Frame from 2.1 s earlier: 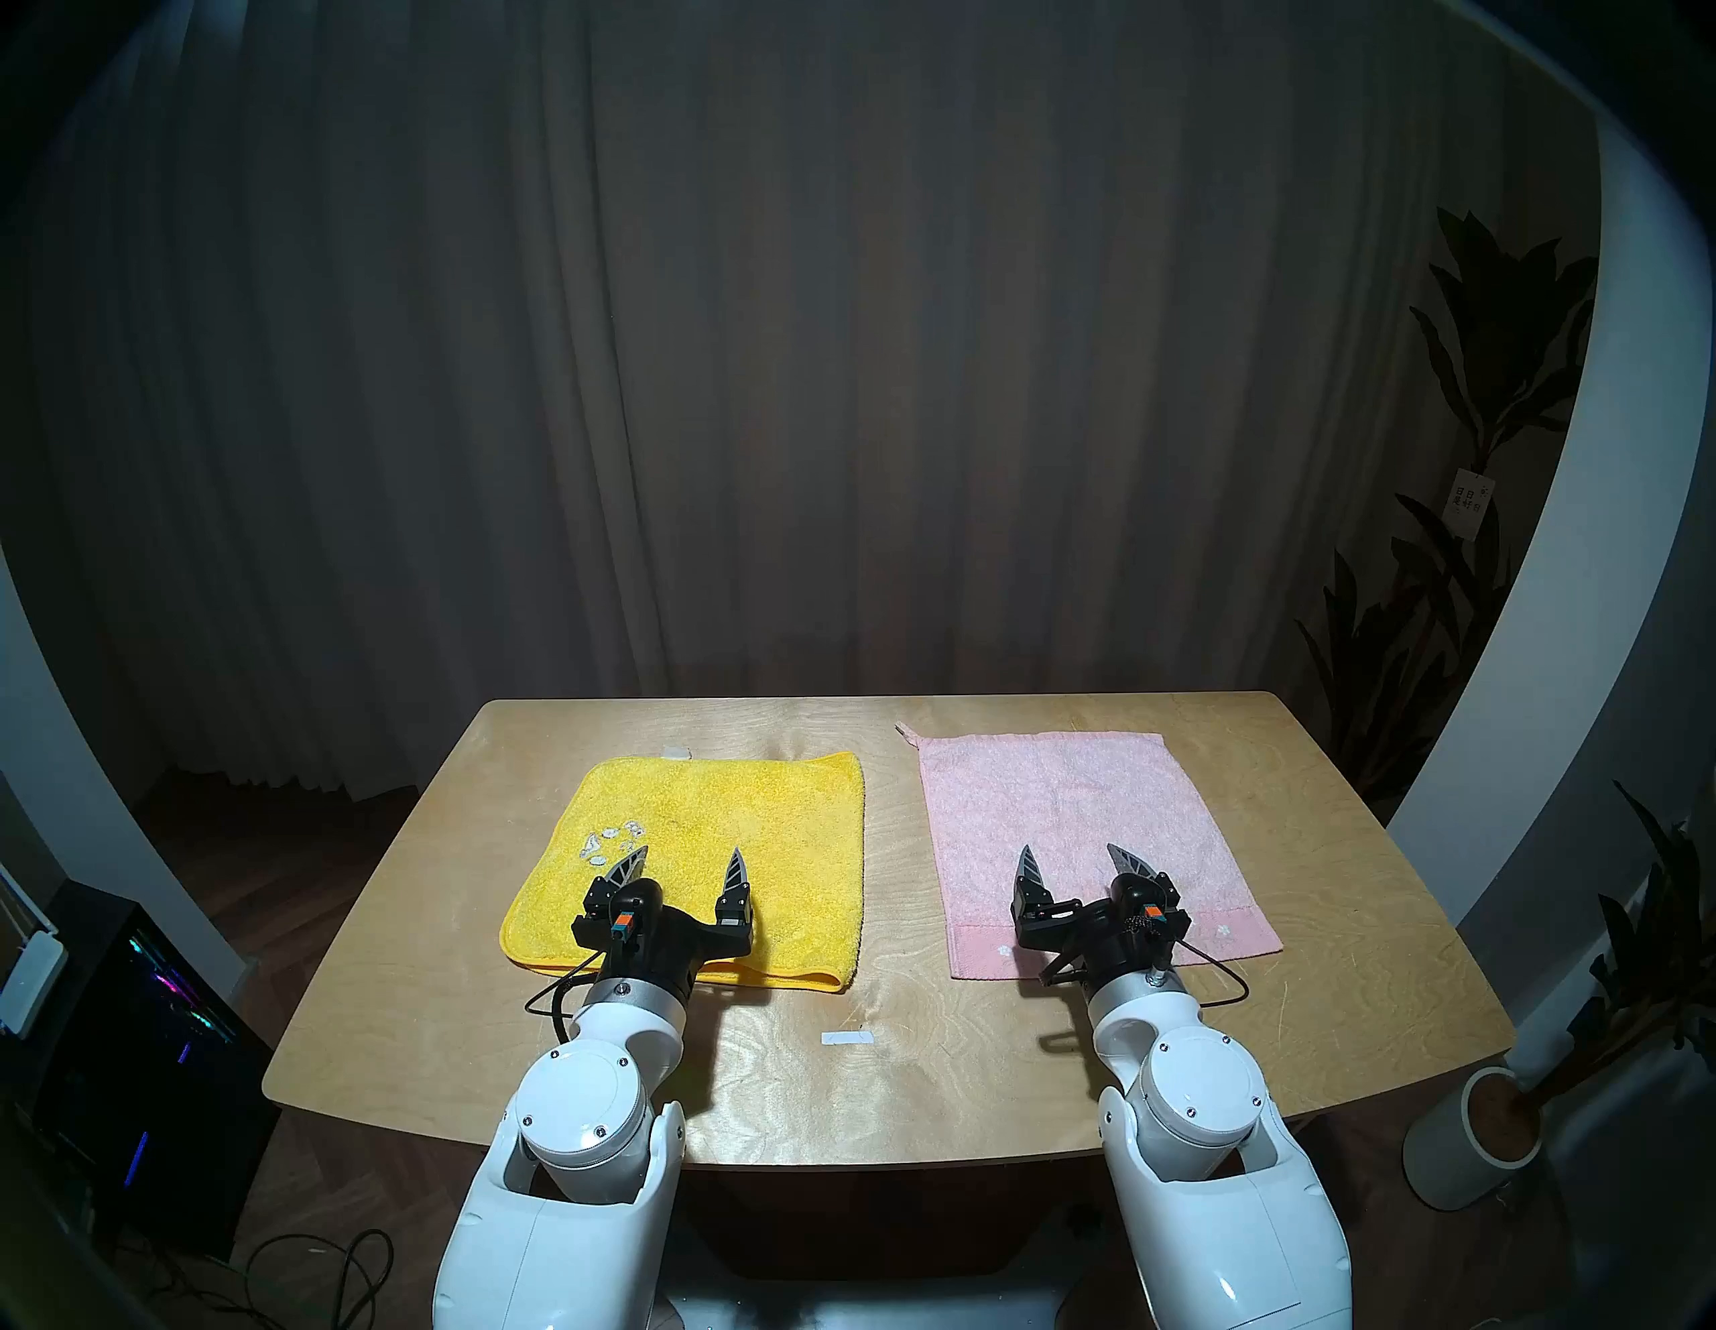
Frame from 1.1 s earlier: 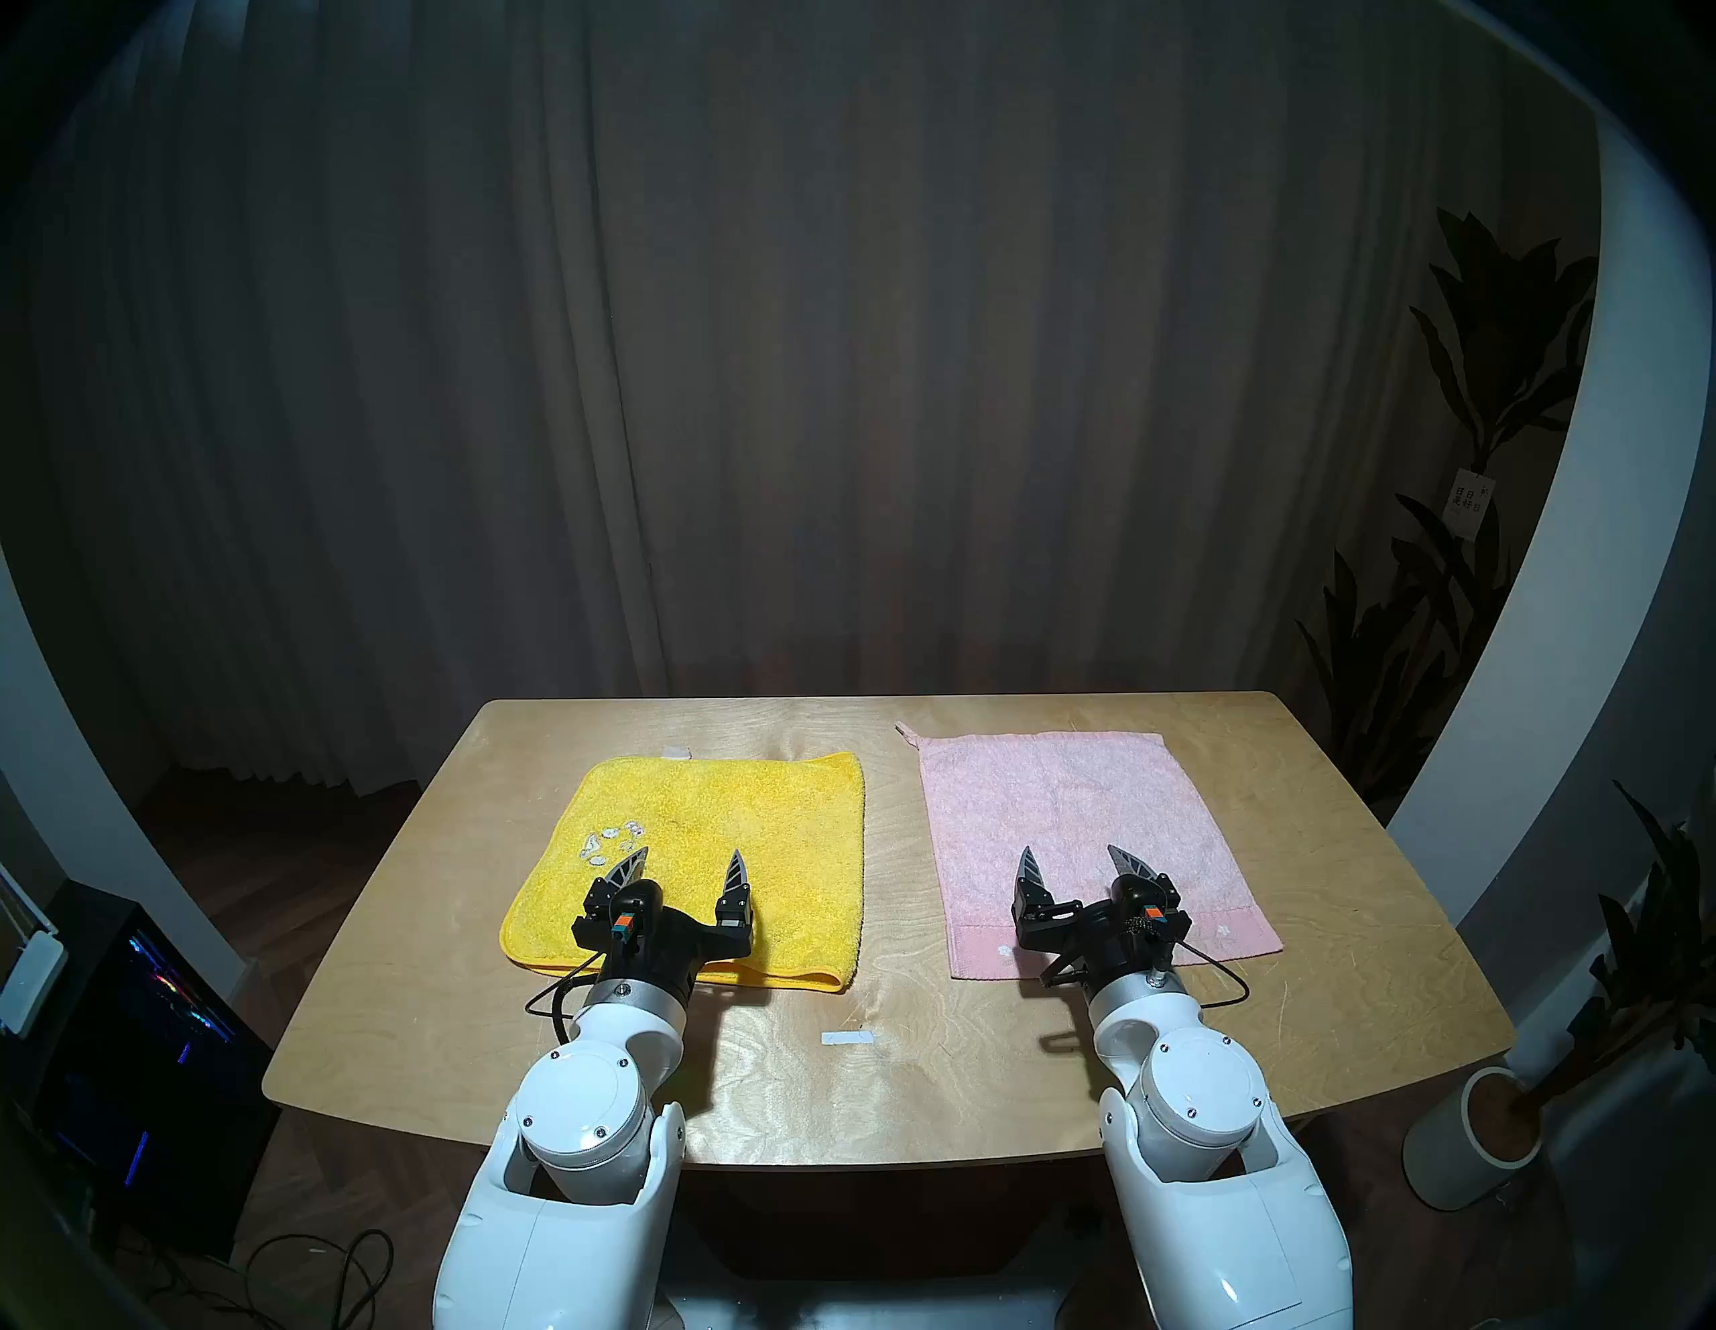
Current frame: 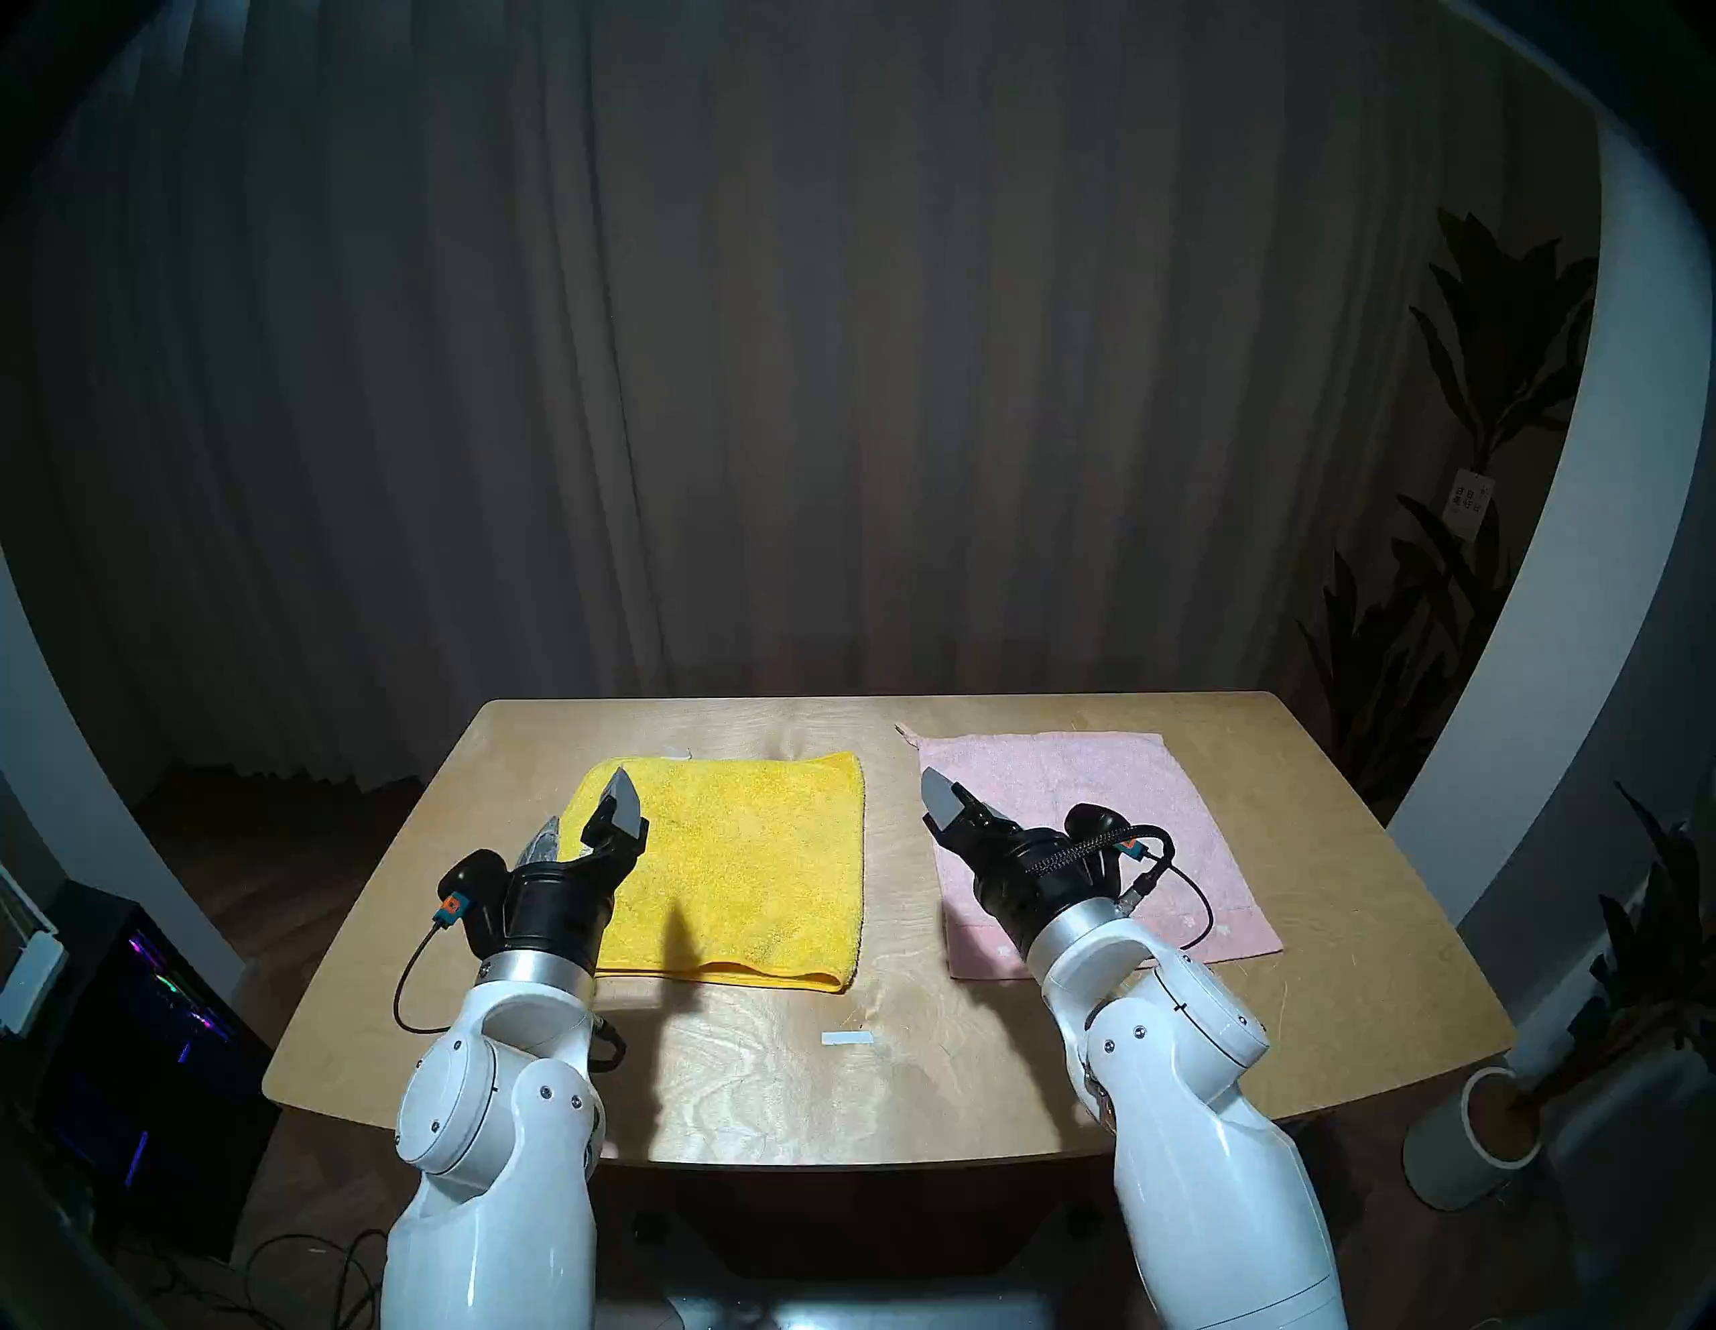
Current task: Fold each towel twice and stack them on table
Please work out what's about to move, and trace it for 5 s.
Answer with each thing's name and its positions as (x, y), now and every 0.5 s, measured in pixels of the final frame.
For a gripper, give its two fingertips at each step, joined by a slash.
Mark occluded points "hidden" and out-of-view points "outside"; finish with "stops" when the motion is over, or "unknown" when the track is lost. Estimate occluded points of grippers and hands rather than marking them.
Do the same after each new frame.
robot's left gripper: (562, 818)/(620, 776) (554, 842)/(589, 786) (557, 862)/(566, 798) (556, 898)/(556, 830) (555, 933)/(552, 864) (568, 964)/(565, 895) (553, 980)/(555, 909) (553, 990)/(557, 917) (563, 978)/(576, 906) (569, 970)/(586, 899) (582, 967)/(597, 898)
robot's right gripper: (976, 806)/(926, 772) (937, 862)/(905, 812) (900, 902)/(884, 838) (885, 925)/(879, 847) (854, 962)/(859, 874) (839, 1004)/(840, 918) (836, 1012)/(833, 930) (823, 1001)/(818, 920) (817, 995)/(815, 913) (806, 987)/(804, 906) (813, 974)/(812, 909)

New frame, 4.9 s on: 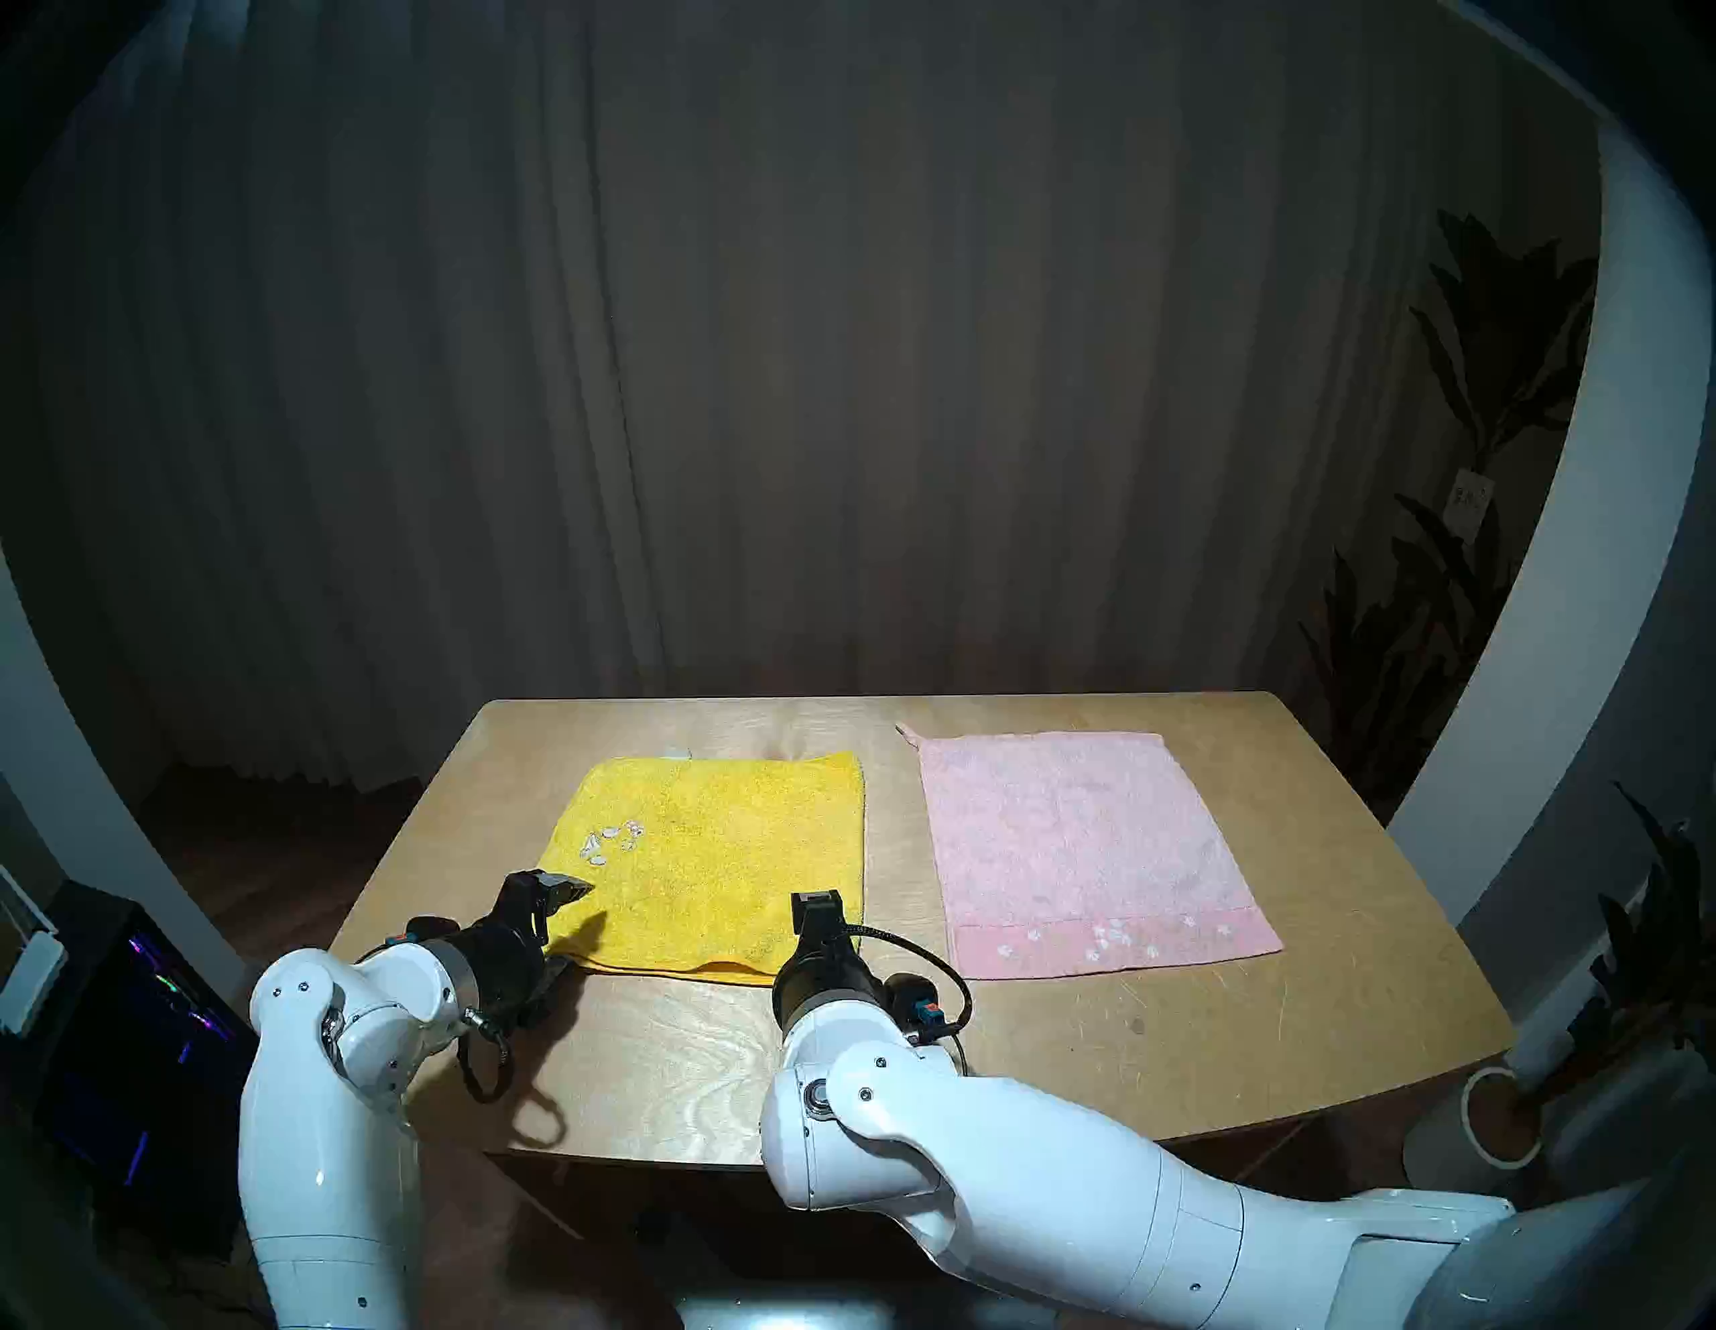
yellow towel: (703, 866) (704, 864) (717, 867) (736, 873) (752, 873) (768, 871) (783, 869) (781, 863) stops
robot's left gripper: (579, 961)/(593, 892) (589, 952)/(595, 926) (601, 946)/(602, 944) (627, 969)/(627, 967) (630, 957)/(631, 955) (644, 946)/(645, 944) (657, 879)/(658, 877) (667, 846)/(668, 843) (688, 824)/(689, 822) (692, 820)/(693, 818) (695, 808)/(695, 806)
robot's right gripper: (807, 980)/(806, 902) (840, 958)/(840, 944) (858, 956)/(857, 954) (891, 949)/(891, 946) (919, 946)/(919, 943) (948, 927)/(948, 924) (951, 904)/(951, 901) (942, 852)/(942, 849) (944, 825)/(945, 823) (937, 818)/(937, 816) (934, 823)/(936, 782)

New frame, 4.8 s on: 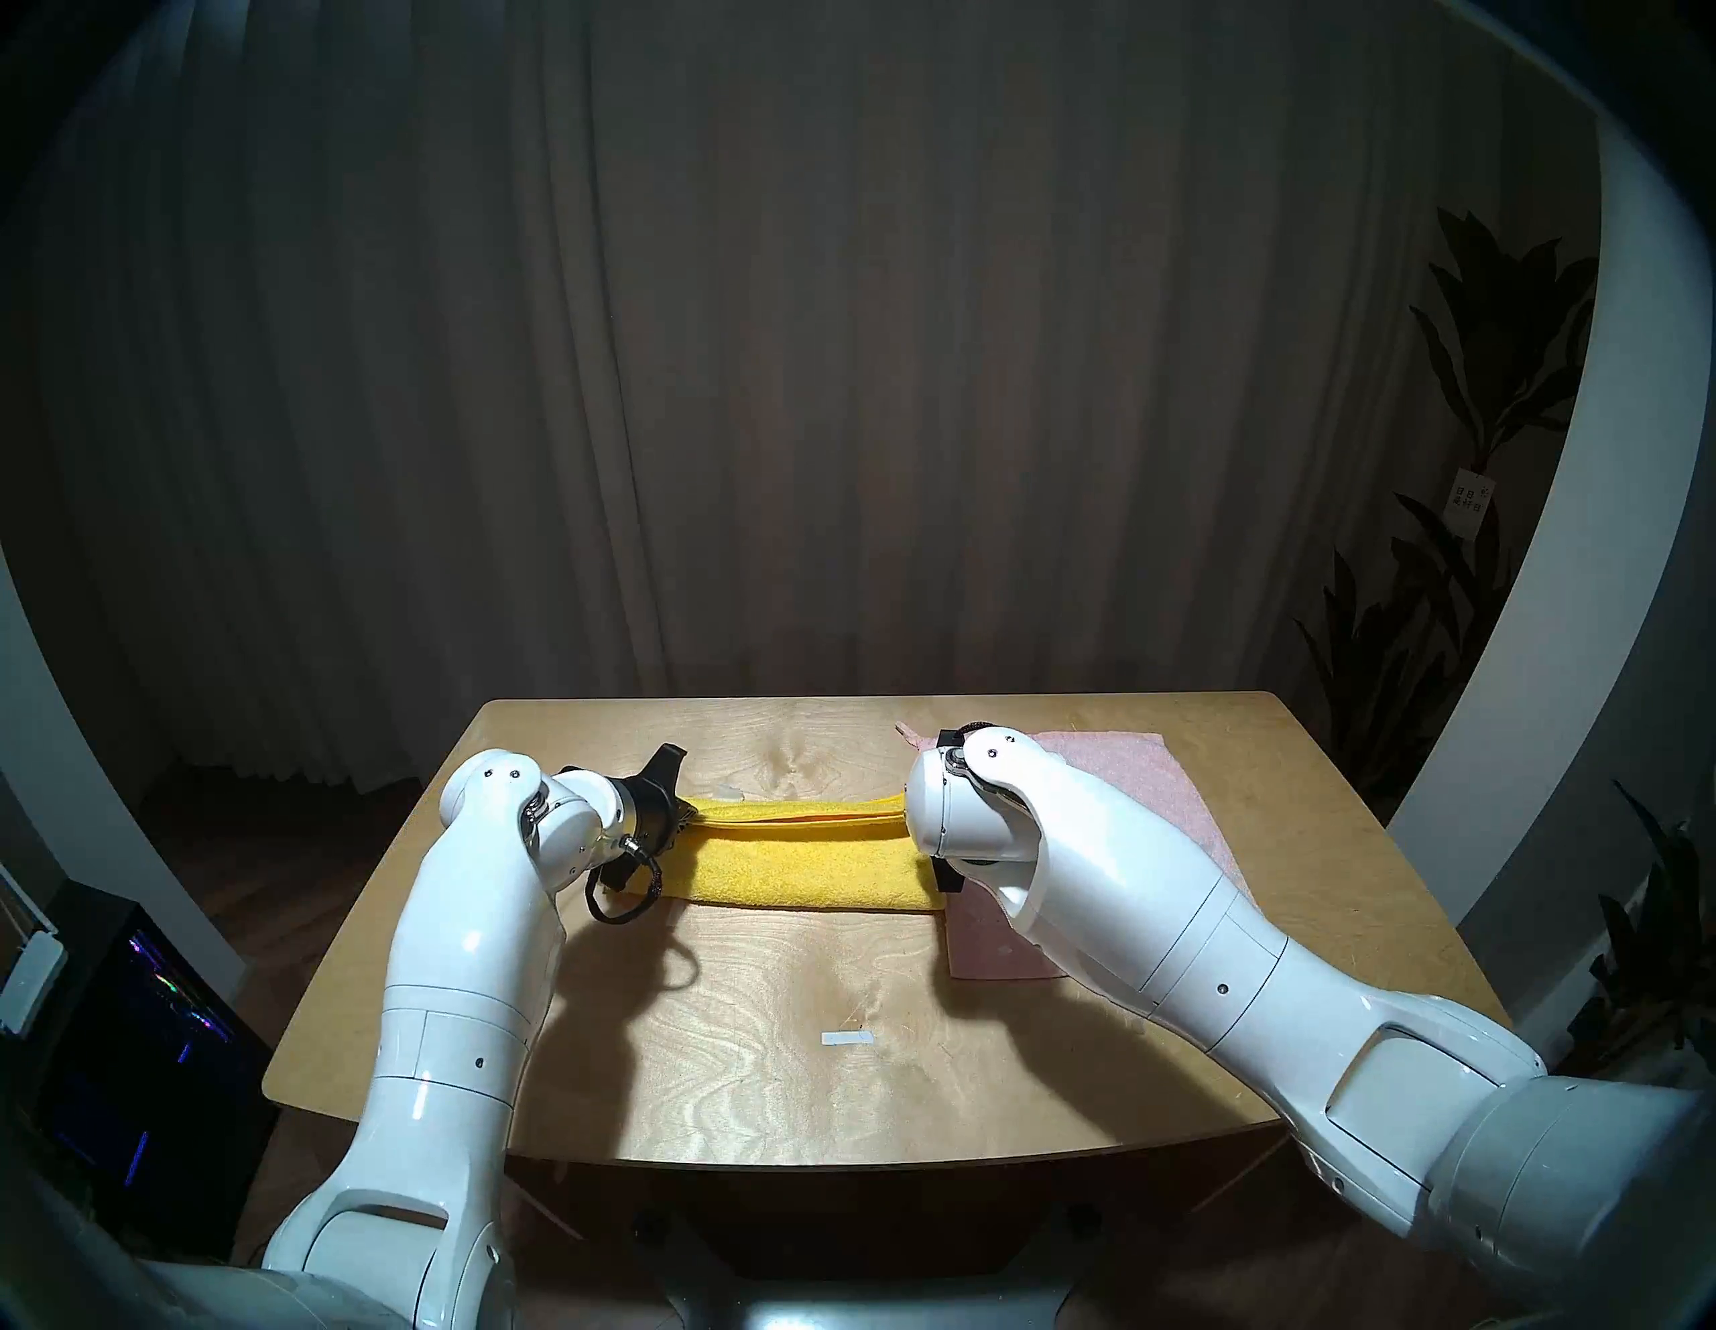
robot's left gripper: (694, 816)/(694, 814) (694, 792)/(700, 780) (691, 795)/(723, 736) (698, 779)/(730, 721) (687, 698)/(717, 639) (651, 737)/(681, 678) (645, 783)/(675, 723) (642, 836)/(667, 771) (612, 890)/(628, 819) (604, 907)/(621, 837) (616, 903)/(637, 836)
robot's right gripper: (933, 817)/(933, 802) (937, 819)/(940, 768) (938, 786)/(940, 757) (939, 761)/(942, 731) (935, 725)/(946, 657) (930, 729)/(938, 657) (956, 755)/(959, 681) (998, 790)/(996, 714) (1023, 783)/(1019, 704) (1020, 784)/(1022, 707) (1009, 765)/(1017, 688)

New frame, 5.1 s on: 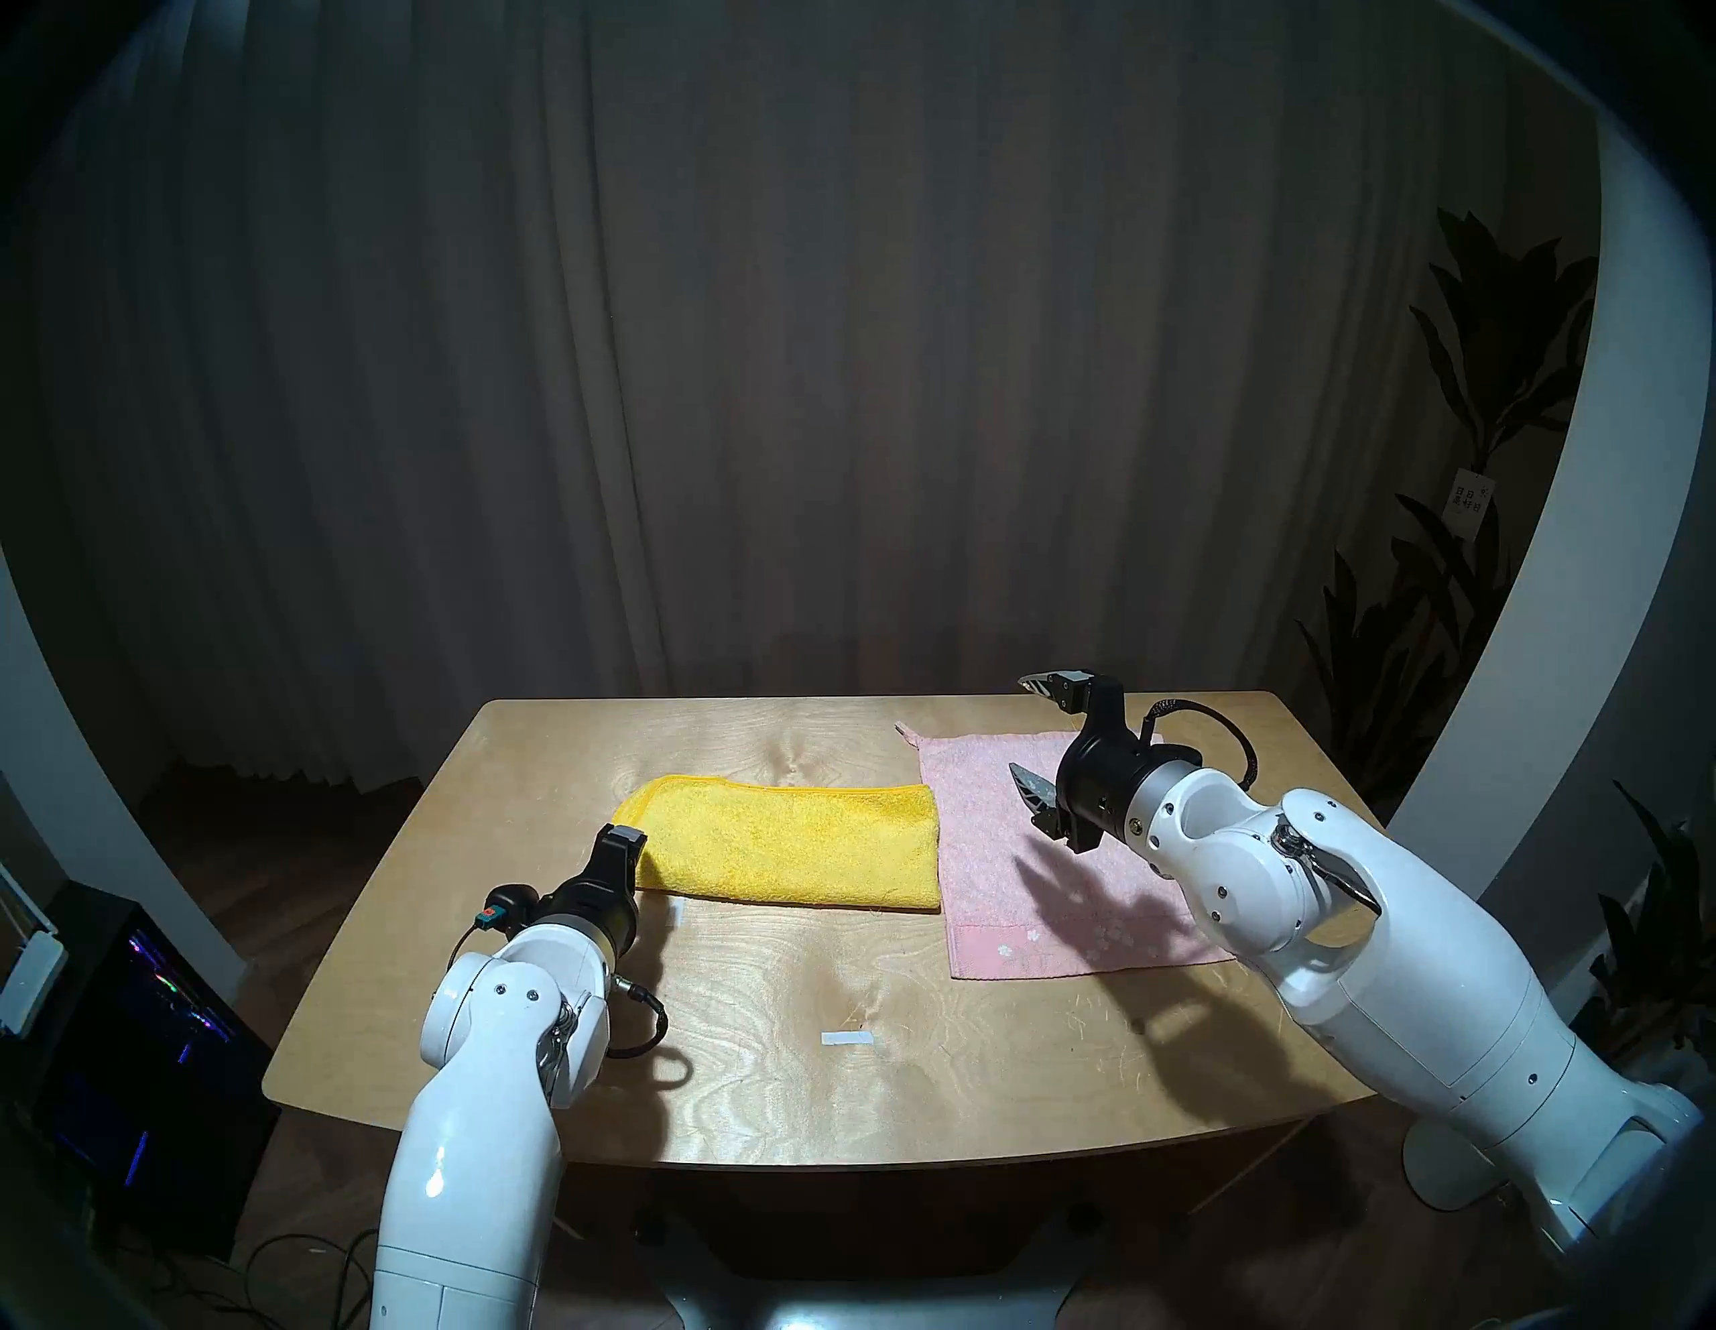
yellow towel: (775, 842) (775, 842) (775, 842) (775, 842) (764, 844) (738, 845) (728, 840) (761, 835) (791, 834) (811, 838) (820, 843)
robot's left gripper: (617, 904)/(638, 837) (624, 883)/(648, 819) (645, 866)/(674, 806) (648, 863)/(672, 816) (651, 850)/(652, 848) (616, 850)/(617, 848) (605, 823)/(606, 821) (664, 782)/(665, 780) (726, 791)/(728, 790) (800, 825)/(803, 824) (842, 831)/(844, 830)
robot's right gripper: (1010, 760)/(1019, 682) (1017, 745)/(1032, 666) (1030, 735)/(1048, 655) (1037, 733)/(1055, 654) (1034, 735)/(1052, 655) (1021, 740)/(1038, 660) (1019, 746)/(1036, 666) (1031, 742)/(1049, 664) (1056, 748)/(1078, 670) (1084, 752)/(1109, 675) (1109, 757)/(1136, 681)

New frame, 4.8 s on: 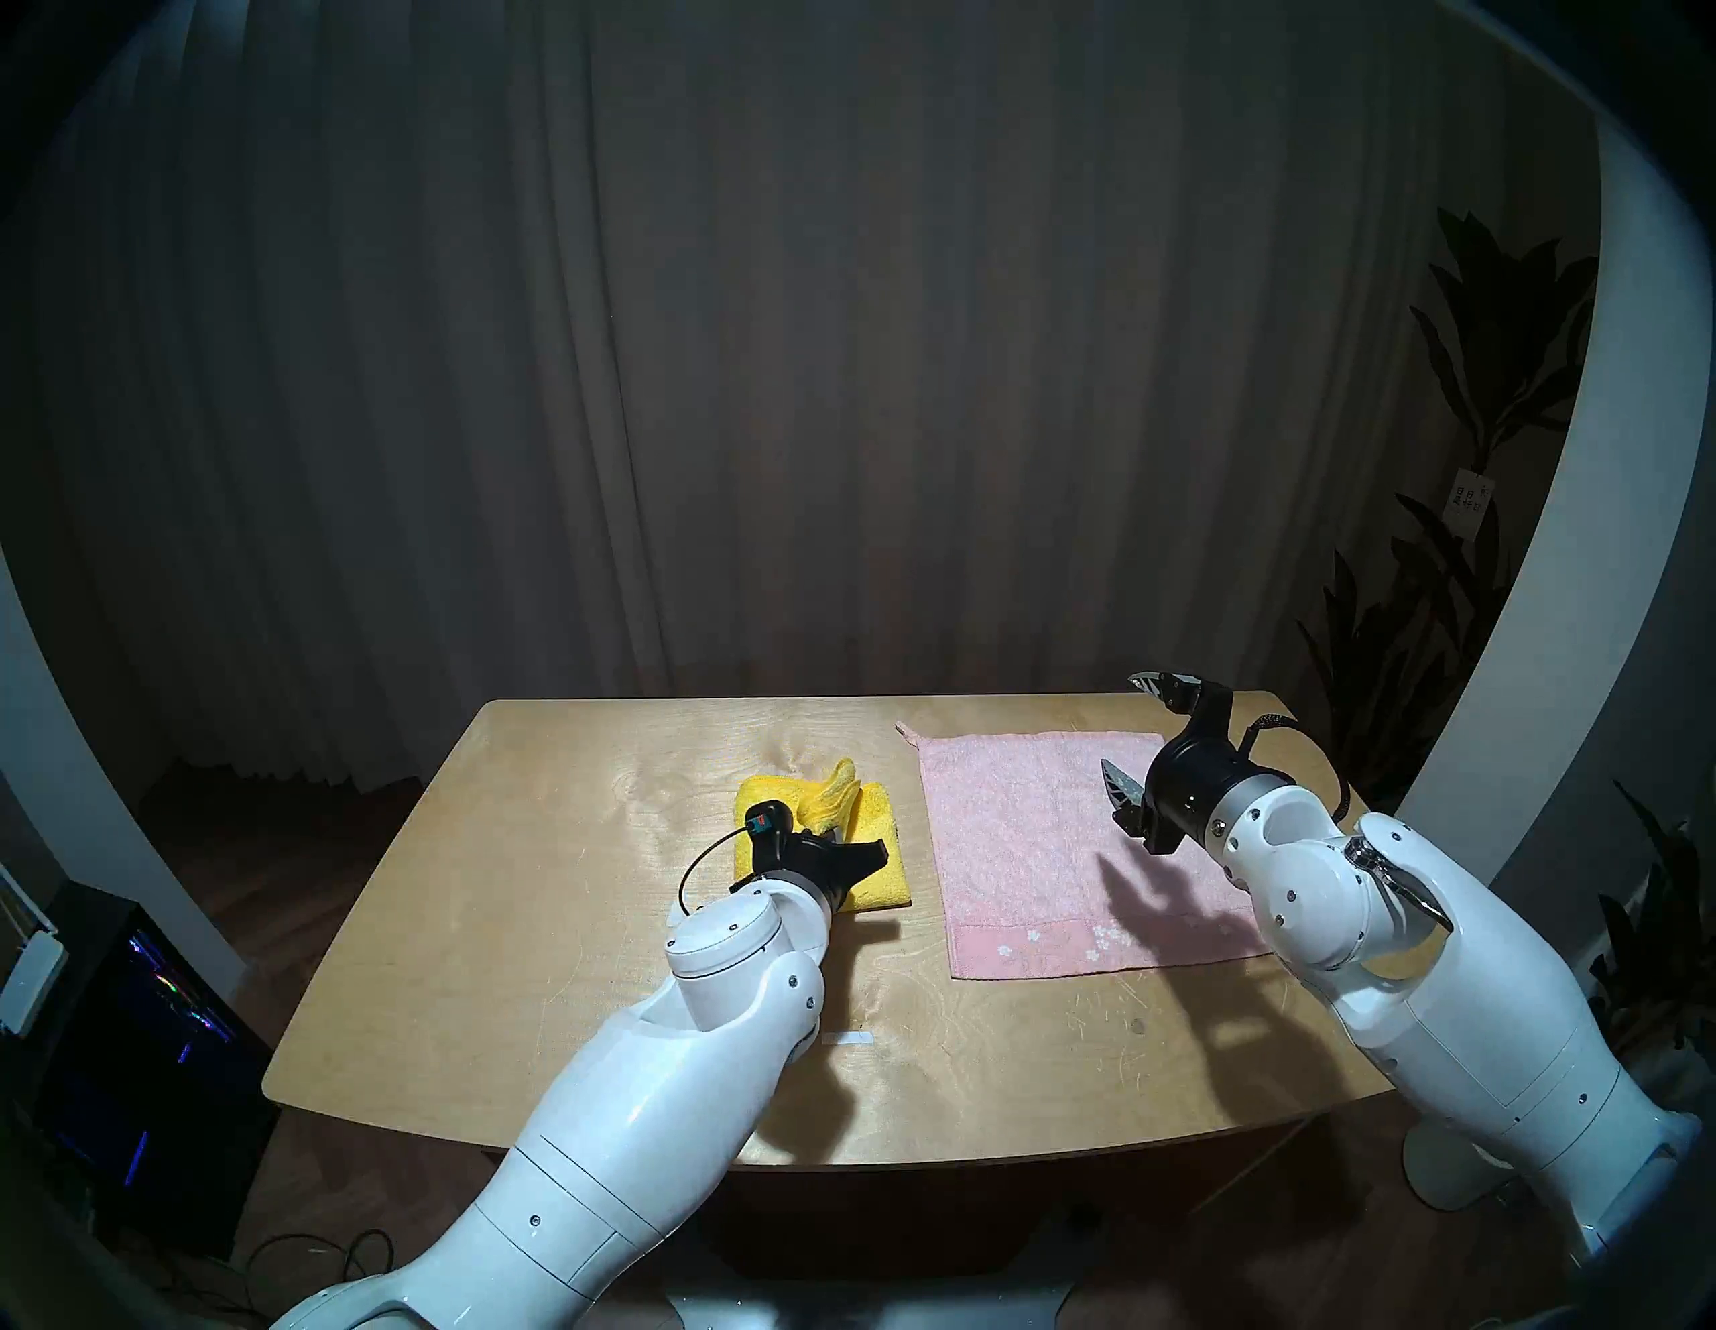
robot's left gripper: (831, 833)/(833, 832) (823, 835)/(869, 824) (835, 830)/(897, 816) (888, 857)/(933, 847) (854, 823)/(913, 799) (855, 821)/(896, 766) (930, 913)/(968, 850) (970, 964)/(1013, 899) (964, 997)/(1013, 928) (983, 993)/(1022, 921) (1002, 983)/(1038, 911)
robot's right gripper: (1102, 755)/(1128, 679) (1115, 759)/(1142, 683) (1123, 759)/(1150, 683) (1136, 759)/(1163, 684) (1147, 776)/(1170, 699) (1171, 813)/(1191, 734) (1213, 852)/(1228, 773) (1245, 906)/(1256, 829) (1258, 945)/(1267, 868) (1261, 954)/(1271, 877) (1252, 975)/(1256, 900)

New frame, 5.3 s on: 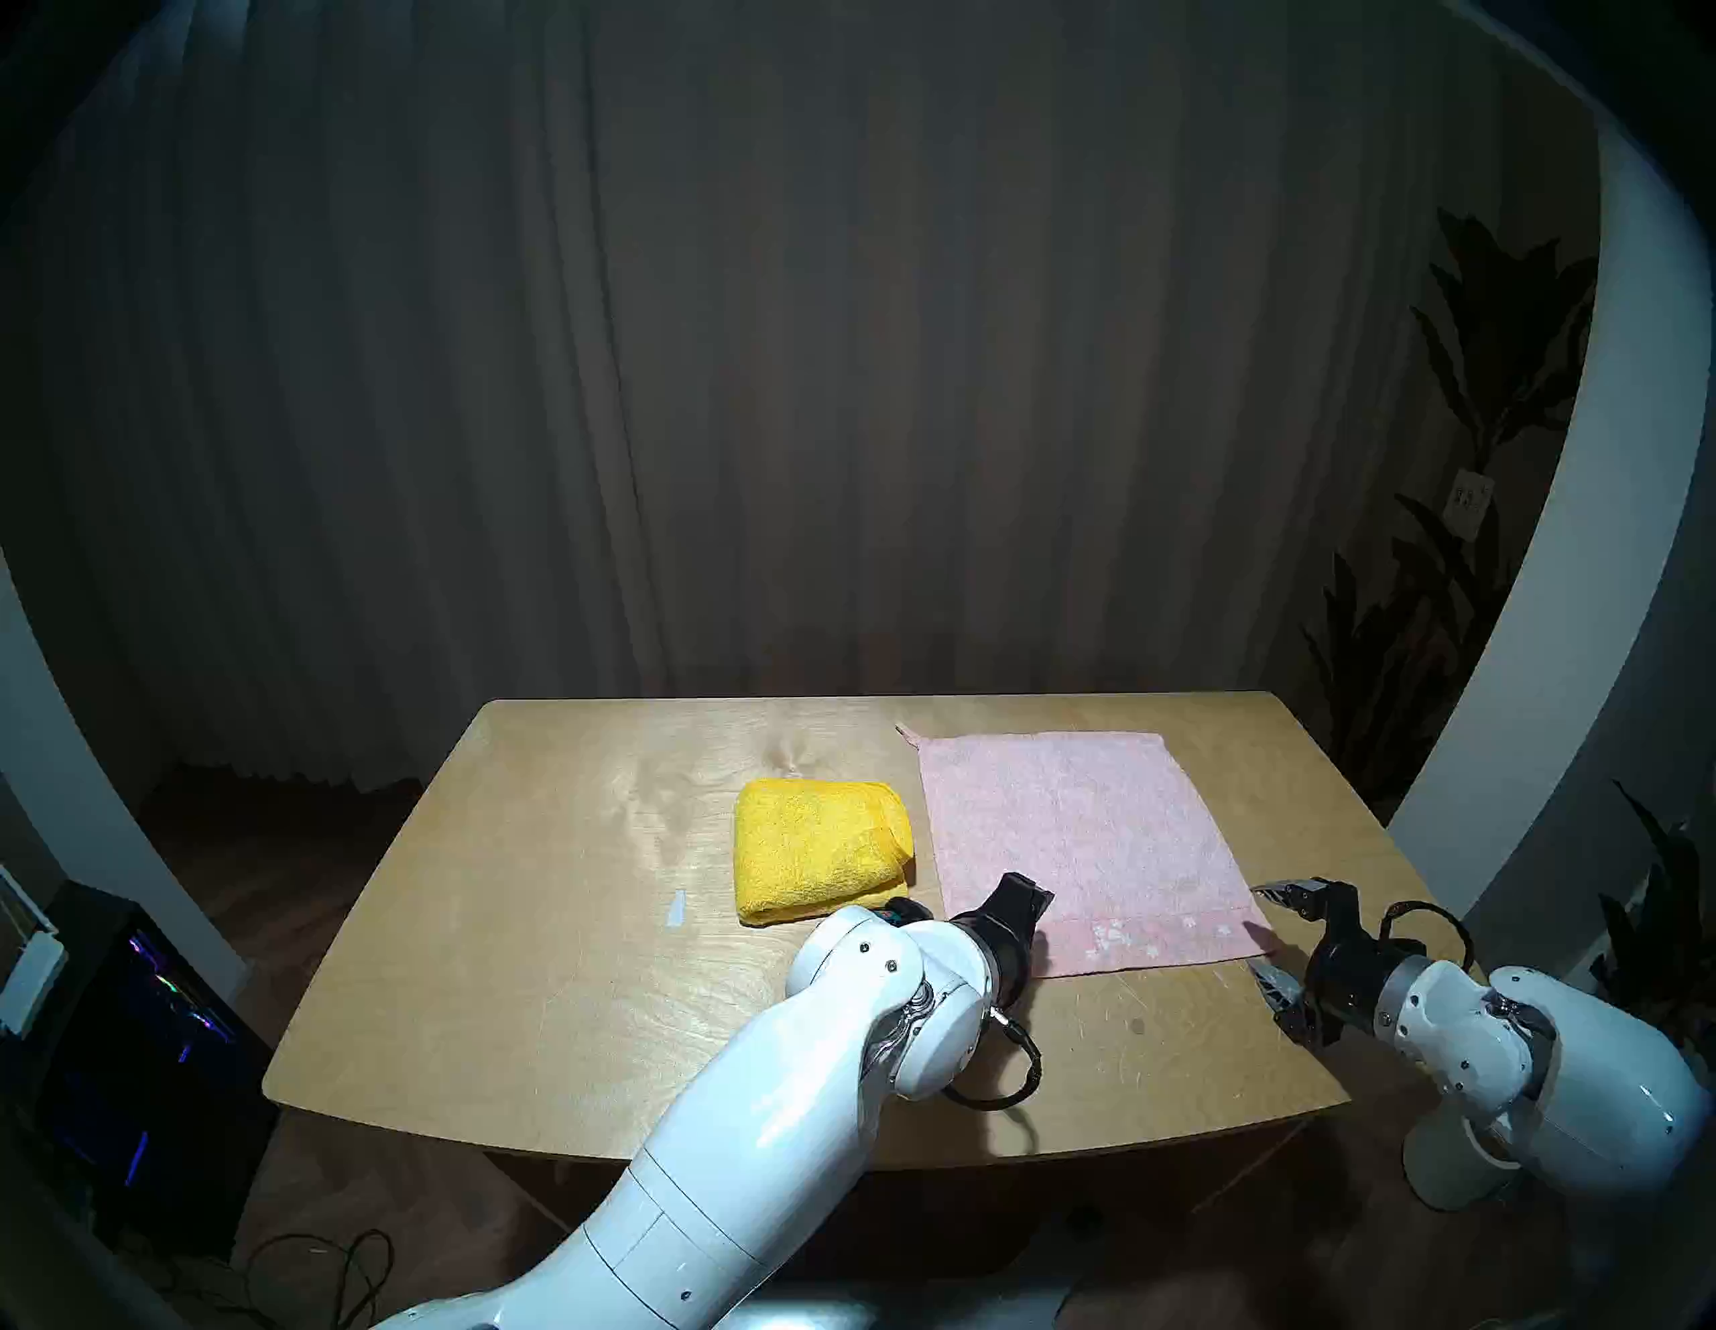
robot's left gripper: (1006, 981)/(1043, 911) (1007, 981)/(1047, 913) (1015, 966)/(1024, 952) (1005, 967)/(1007, 965) (1039, 988)/(1041, 986) (1029, 968)/(1032, 966) (1031, 957)/(1033, 955) (998, 913)/(999, 911) (1010, 856)/(1011, 854) (1004, 807)/(1005, 805) (987, 785)/(989, 783)
robot's right gripper: (1242, 962)/(1247, 888) (1220, 932)/(1221, 867) (1206, 924)/(1204, 895) (1218, 928)/(1218, 926) (1242, 936)/(1241, 934) (1250, 915)/(1250, 912) (1252, 948)/(1252, 945) (1240, 917)/(1240, 914) (1239, 885)/(1238, 882) (1231, 833)/(1231, 830) (1221, 811)/(1221, 809)

